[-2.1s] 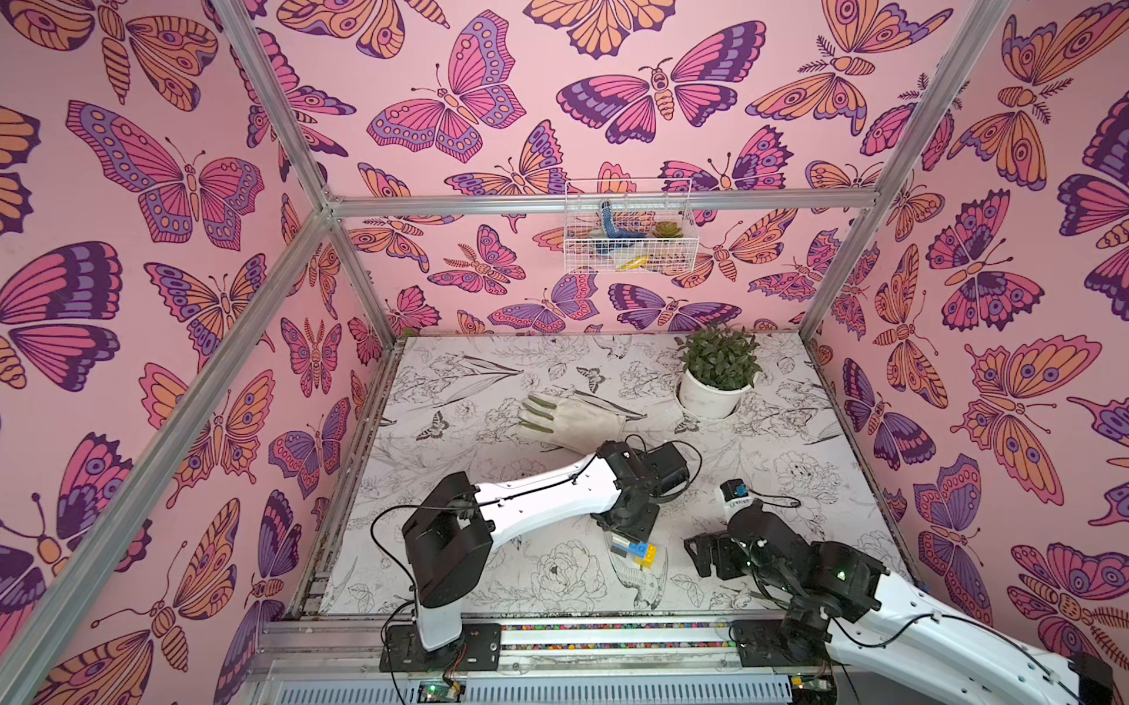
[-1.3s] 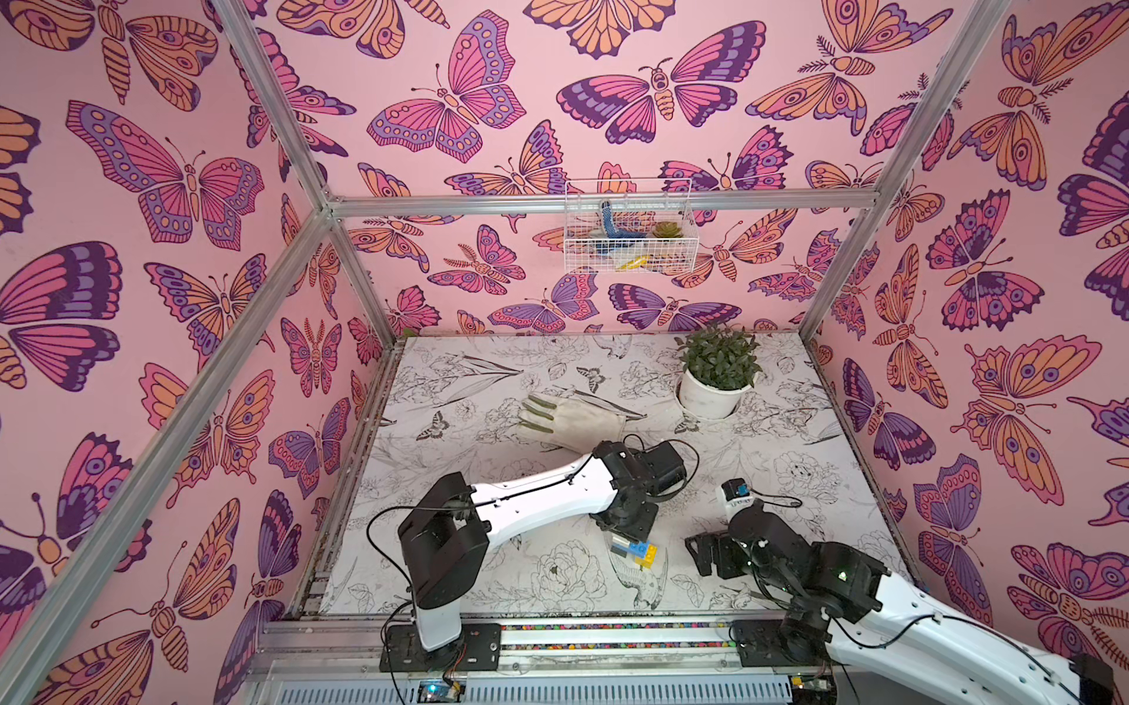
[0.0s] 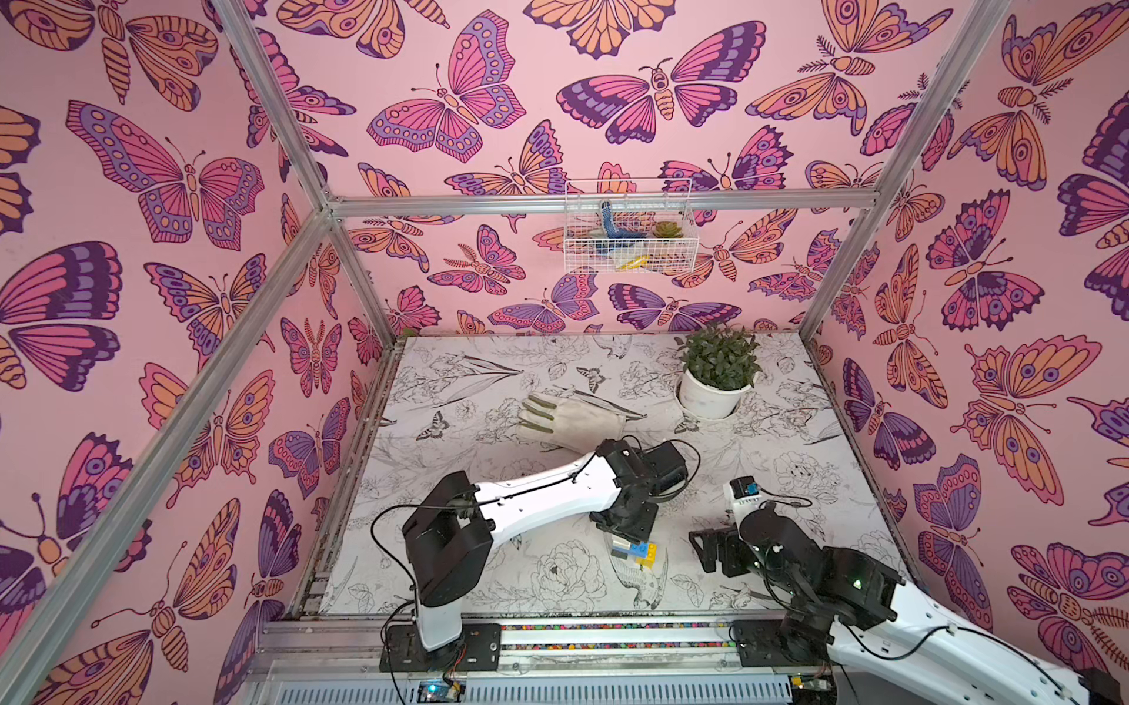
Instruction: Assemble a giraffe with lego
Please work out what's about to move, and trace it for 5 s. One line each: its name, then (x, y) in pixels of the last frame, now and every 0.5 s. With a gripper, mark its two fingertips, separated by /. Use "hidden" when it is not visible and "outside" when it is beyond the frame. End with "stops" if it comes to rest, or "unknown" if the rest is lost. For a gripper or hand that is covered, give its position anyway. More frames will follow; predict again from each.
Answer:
robot's left gripper: (618, 530)/(634, 536) (617, 529)/(633, 535) (618, 528)/(635, 532) (618, 529)/(635, 534) (618, 530)/(634, 536) (618, 531)/(634, 536) (618, 533)/(634, 539) (618, 534)/(633, 540) (617, 531)/(635, 538) (609, 521)/(638, 533) (577, 503)/(606, 510)
robot's right gripper: (690, 536)/(733, 529) (692, 530)/(735, 523) (686, 529)/(729, 518) (685, 526)/(727, 514) (682, 524)/(724, 513) (683, 523)/(724, 512) (691, 520)/(732, 511) (688, 520)/(732, 511) (692, 508)/(737, 499) (693, 497)/(739, 486) (676, 464)/(722, 458)

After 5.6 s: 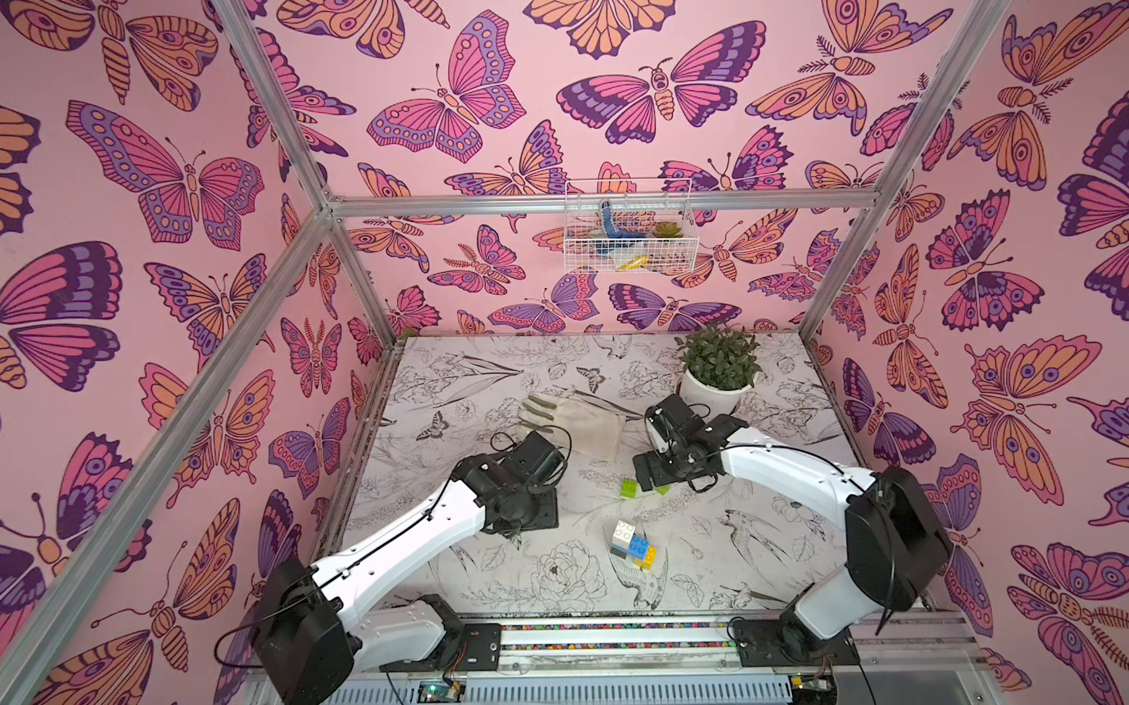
lime green lego brick: (661, 485) hidden hidden hidden (635, 407) (632, 400) stops
lime green lego brick: (628, 488) (628, 488) (628, 488) (628, 488) (628, 488) (628, 488) (628, 488) hidden hidden hidden (651, 486)
robot's left gripper: (523, 519)/(554, 516) (510, 525)/(543, 518) (530, 516)/(564, 514) (557, 516)/(592, 532) stops
robot's right gripper: (639, 476)/(680, 467) (630, 477)/(670, 466) (646, 492)/(685, 481) (648, 491)/(679, 481) (655, 486)/(667, 482) (646, 482)/(674, 471) (624, 482)/(651, 470) (615, 497)/(639, 482) (619, 489)/(643, 476) (635, 484)/(660, 475) (628, 484)/(654, 478)

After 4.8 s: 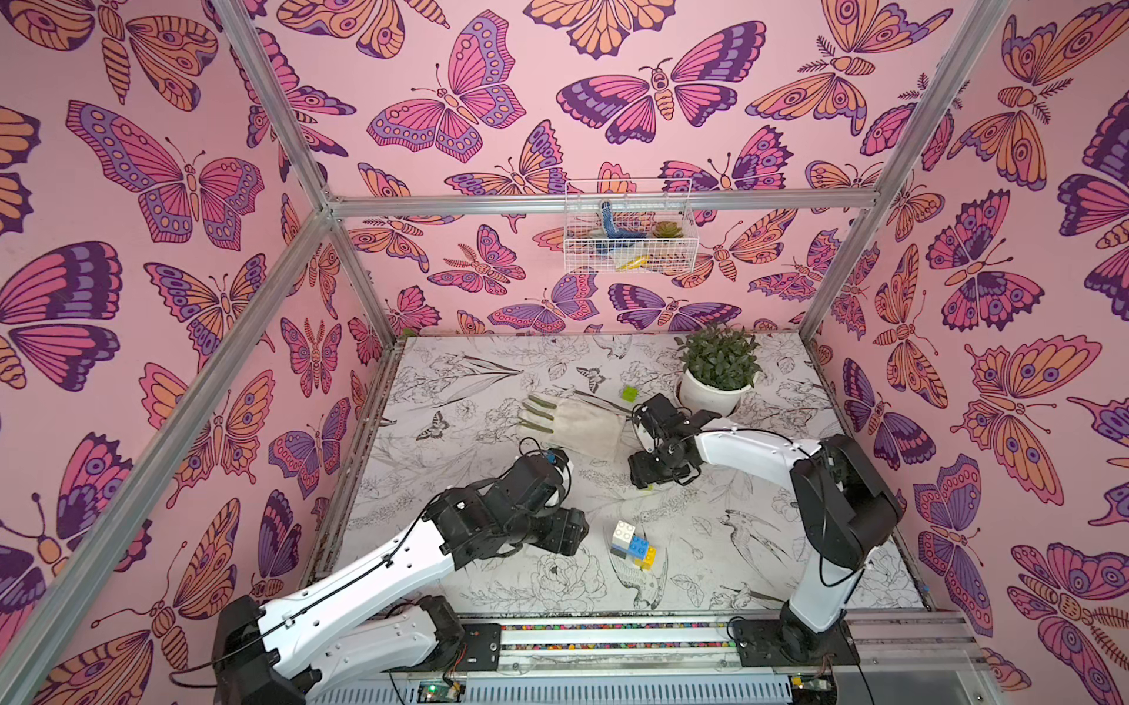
robot's left gripper: (552, 519)/(587, 530) (552, 517)/(587, 529) (540, 522)/(574, 531) (534, 532)/(568, 539) (545, 529)/(585, 553) stops
robot's right gripper: (633, 479)/(659, 473) (634, 484)/(646, 482) (642, 485)/(655, 478) (626, 504)/(636, 491) (620, 526)/(628, 513) (620, 537)/(627, 524) stops

